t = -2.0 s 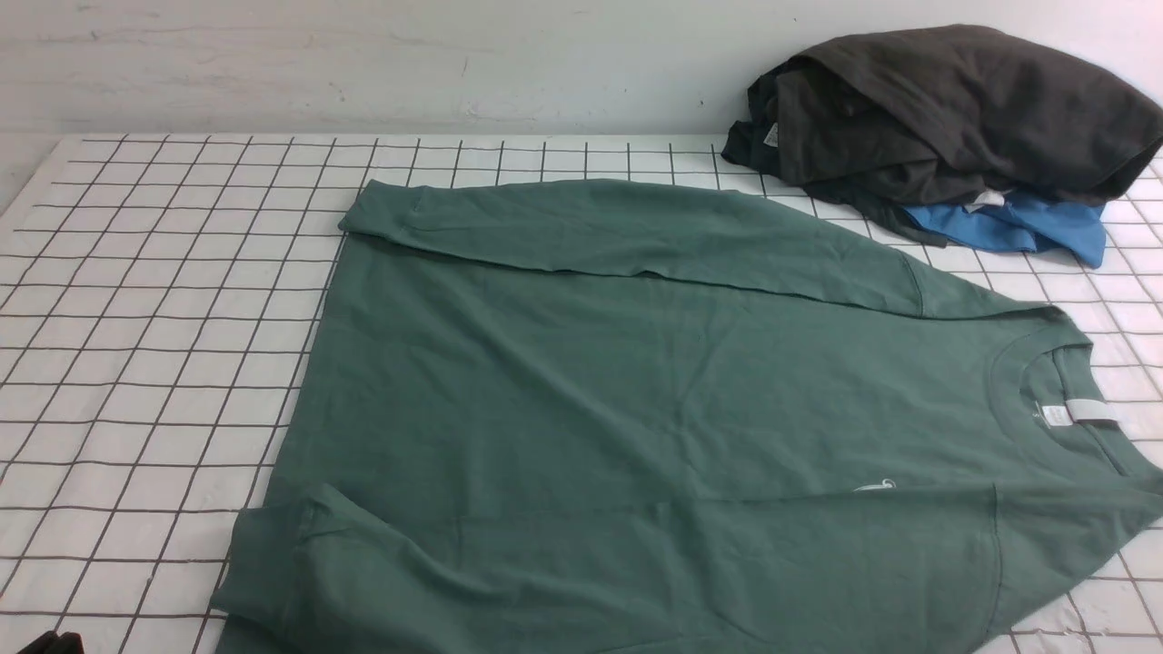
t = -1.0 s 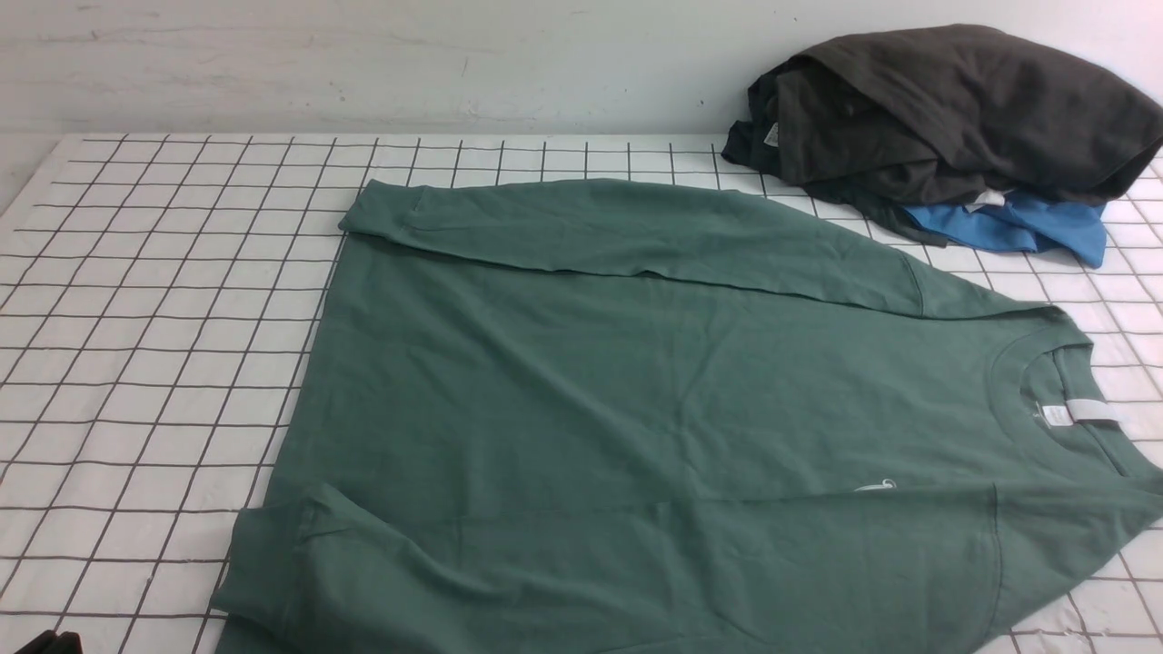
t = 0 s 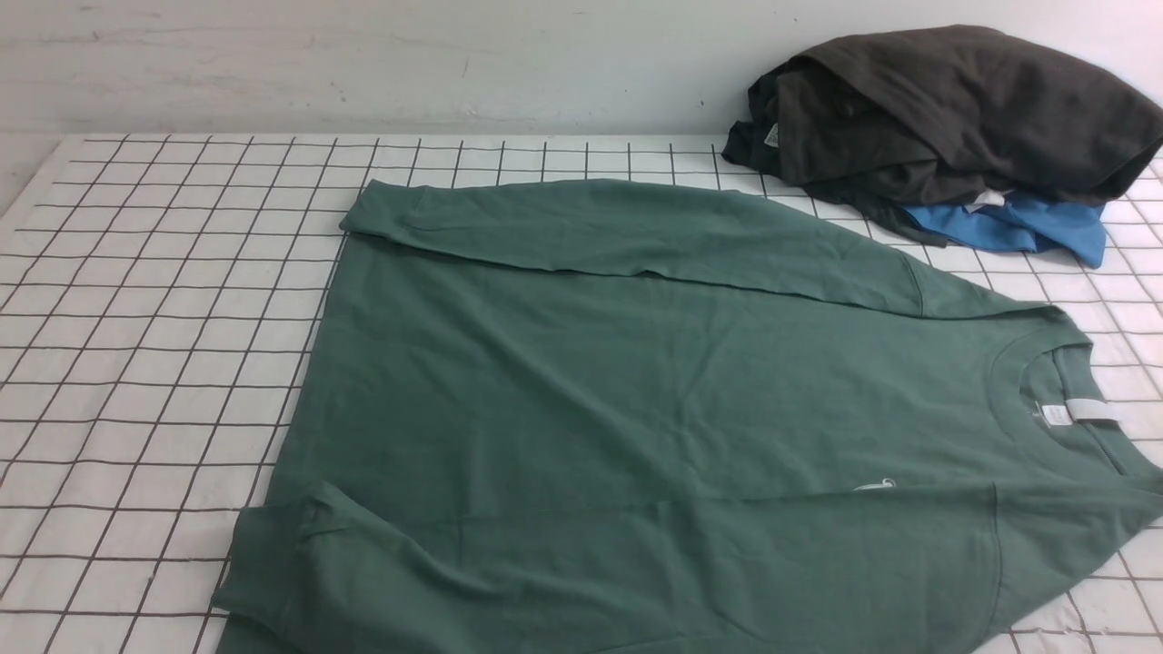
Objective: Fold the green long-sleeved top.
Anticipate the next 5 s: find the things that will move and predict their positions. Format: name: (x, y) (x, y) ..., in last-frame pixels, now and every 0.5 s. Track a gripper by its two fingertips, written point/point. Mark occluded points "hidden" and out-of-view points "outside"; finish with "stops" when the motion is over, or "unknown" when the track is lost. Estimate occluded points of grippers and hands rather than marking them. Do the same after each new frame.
robot's left gripper: outside (209, 515)/(214, 515) (221, 531)/(278, 538) (231, 548)/(236, 548) (225, 539)/(270, 542) (245, 472)/(248, 473) (301, 304)/(304, 305) (456, 209)/(458, 210) (380, 352)/(383, 353) (384, 345)/(387, 345) (394, 344)/(397, 345)
robot's right gripper: outside outside (1028, 533)/(1028, 533) (1025, 506)/(1025, 506) (1020, 499)/(1020, 499) (1018, 499)/(1018, 499) (1018, 498)/(1018, 498) (1017, 494)/(1017, 494) (983, 508)/(985, 507) (879, 461)/(929, 442) (892, 490)/(894, 489)

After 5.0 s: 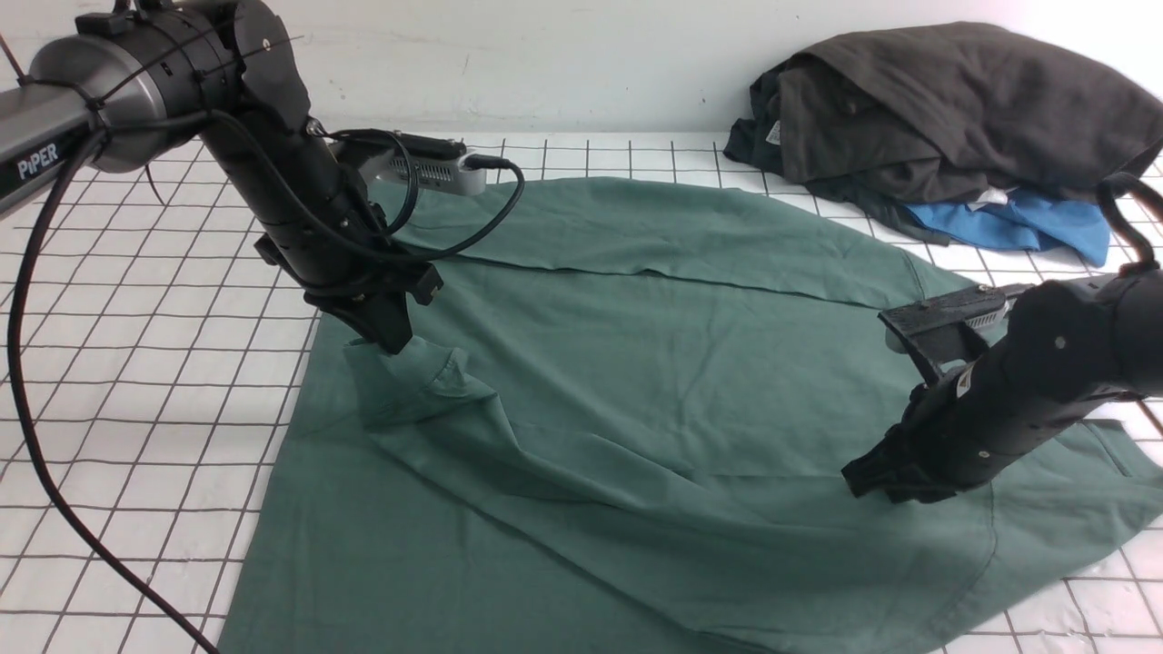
robot's left gripper: (394, 344)/(397, 345) (394, 344)/(397, 345) (394, 344)/(397, 345) (375, 343)/(377, 343) (358, 265)/(361, 266) (321, 210)/(361, 217) (342, 231)/(389, 222) (369, 210)/(374, 209) (346, 117)/(351, 117) (350, 154)/(362, 156) (321, 170)/(365, 171)
robot's right gripper: (892, 490)/(894, 489) (900, 482)/(913, 478) (892, 485)/(895, 484) (947, 407)/(948, 407) (948, 385)/(948, 385) (926, 411)/(962, 403) (811, 497)/(824, 489) (815, 495)/(827, 487) (921, 410)/(936, 401) (927, 415)/(942, 406) (895, 381)/(910, 373)

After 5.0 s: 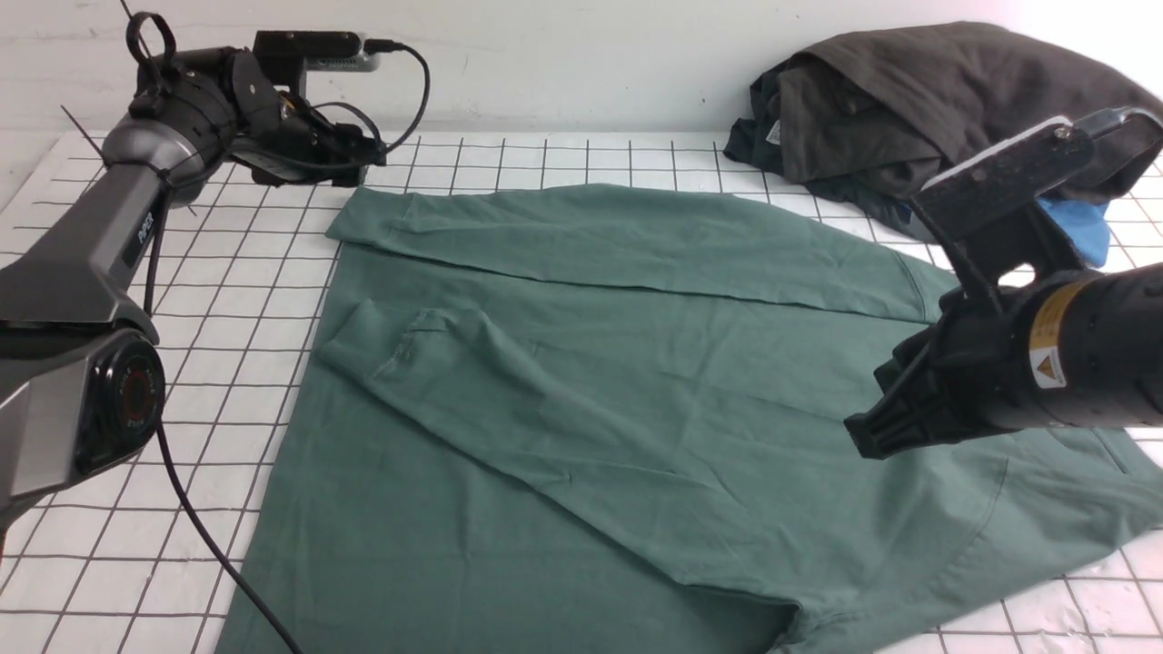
robot's left gripper: (321, 170)/(365, 171) (330, 218)/(357, 215) (361, 132)/(361, 132) (311, 155)/(312, 155) (345, 363)/(346, 363) (270, 361)/(280, 363) (228, 575)/(272, 644) outside (255, 635)/(255, 635) (222, 637)/(222, 638) (220, 622)/(221, 623)
robot's right gripper: (895, 381)/(910, 373) (891, 404)/(905, 395) (909, 410)/(923, 401) (1006, 347)/(1022, 337) (953, 348)/(969, 338) (947, 355)/(963, 346) (918, 396)/(931, 386) (860, 427)/(872, 416) (937, 456)/(947, 442) (1030, 613)/(1048, 554) (1023, 581)/(1029, 567)

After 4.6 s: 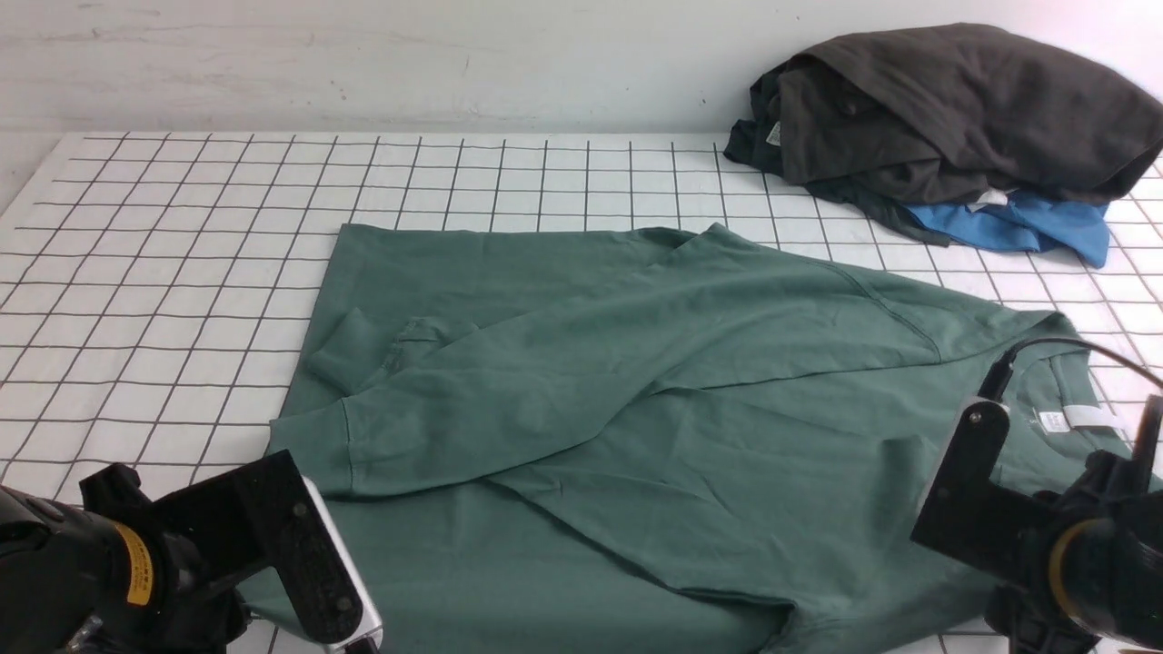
green long-sleeved top: (658, 452) (662, 436) (664, 415) (659, 375) (654, 335) (651, 311) (651, 311) (651, 311) (651, 311) (680, 298) (557, 316)
robot's left gripper: (224, 629)/(224, 630) (220, 622)/(221, 623) (195, 525)/(196, 526) (248, 205)/(251, 206) (304, 198)/(333, 209) (372, 201)/(427, 211) (390, 239)/(396, 241) (235, 276)/(235, 276) (48, 451)/(48, 451) (111, 532)/(111, 532) (176, 515)/(176, 515)
robot's right gripper: (1021, 603)/(1041, 547) (1029, 572)/(1031, 567) (1069, 539)/(1069, 538) (966, 247)/(967, 247) (897, 213)/(912, 201) (815, 285)/(817, 284) (1022, 335)/(1022, 335) (1030, 357)/(1093, 360) (1041, 355)/(1051, 356) (914, 180)/(925, 179) (439, 293)/(449, 291)

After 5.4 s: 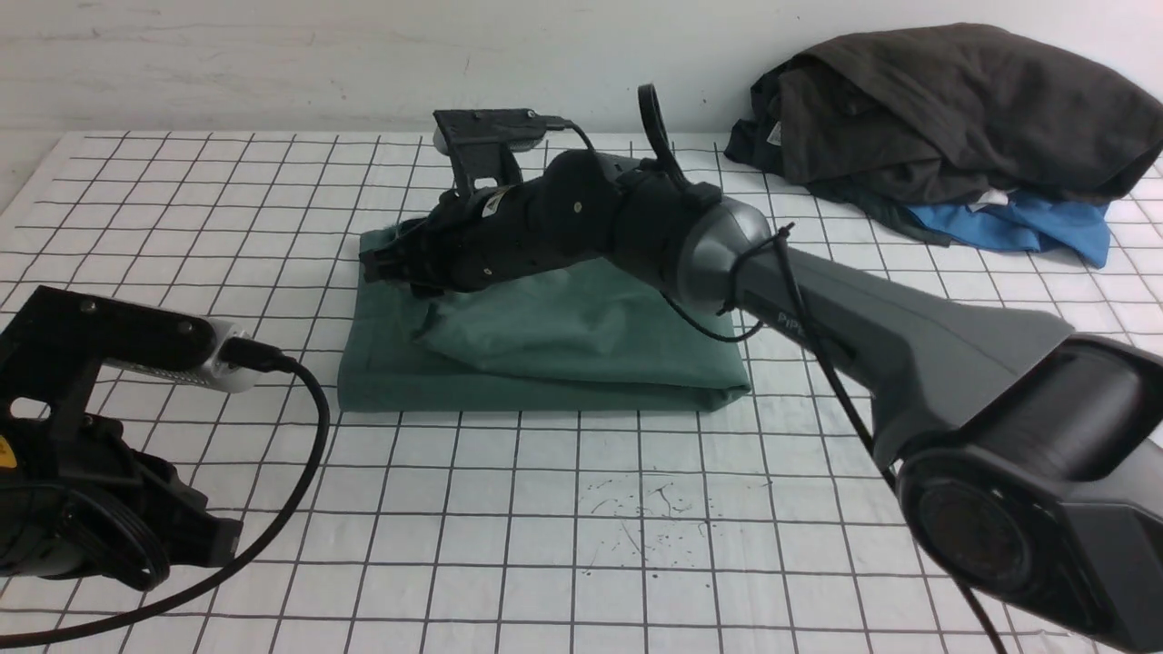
robot's left gripper: (188, 515)/(188, 515) (235, 495)/(235, 495) (290, 450)/(290, 450) (209, 359)/(210, 359) (92, 338)/(92, 338) (128, 453)/(128, 453) (150, 486)/(150, 486) (156, 500)/(156, 501) (156, 501)/(157, 501) (55, 612)/(56, 612) (21, 605)/(21, 605)
robot's right gripper: (380, 267)/(405, 262) (557, 224)/(585, 207) (705, 346)/(705, 346) outside outside outside outside outside stops

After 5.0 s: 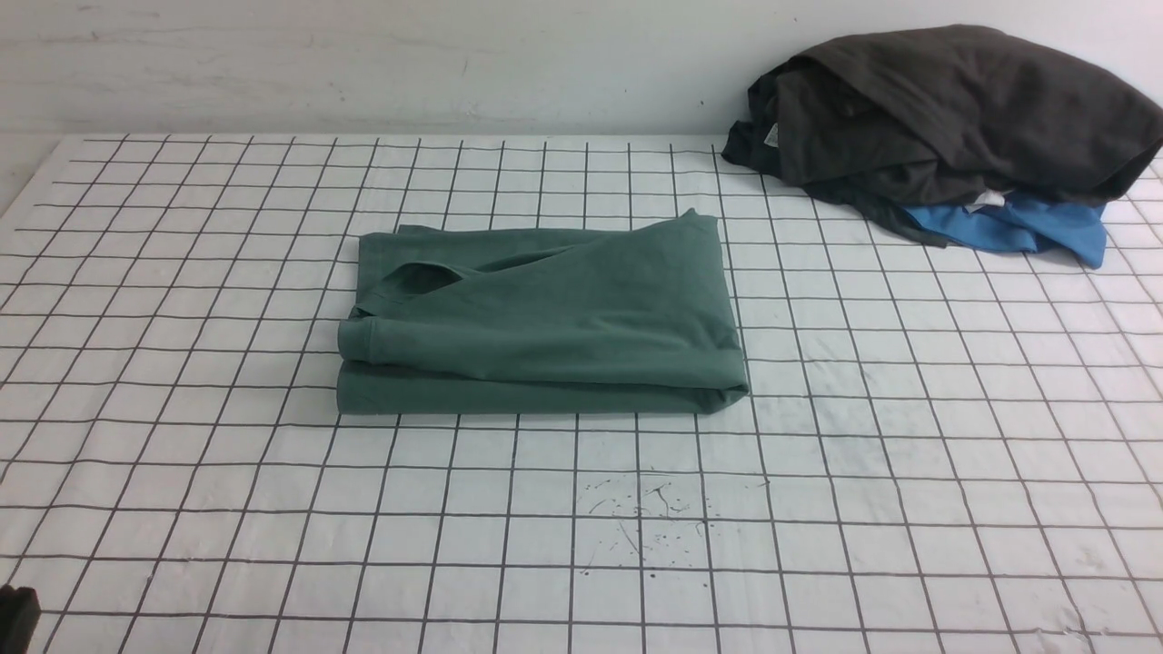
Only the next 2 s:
robot's left gripper: (21, 605)/(21, 605) outside stops

